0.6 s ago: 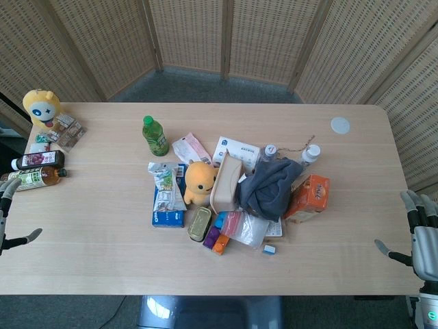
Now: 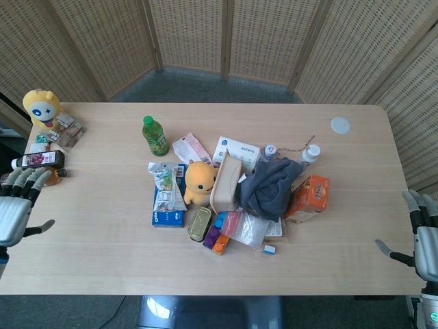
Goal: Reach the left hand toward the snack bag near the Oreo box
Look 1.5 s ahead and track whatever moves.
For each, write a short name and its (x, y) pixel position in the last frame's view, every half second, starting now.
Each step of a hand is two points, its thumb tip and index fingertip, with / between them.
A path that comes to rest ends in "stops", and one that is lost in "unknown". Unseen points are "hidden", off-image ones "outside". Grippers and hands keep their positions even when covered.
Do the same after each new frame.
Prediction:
left robot hand: (53, 221)/(51, 172) (105, 201)/(126, 162) (143, 197)/(163, 158) (171, 196)/(188, 164)
right robot hand: (376, 241)/(404, 192) (378, 241)/(407, 191) (380, 241)/(410, 191) (384, 239)/(416, 190)

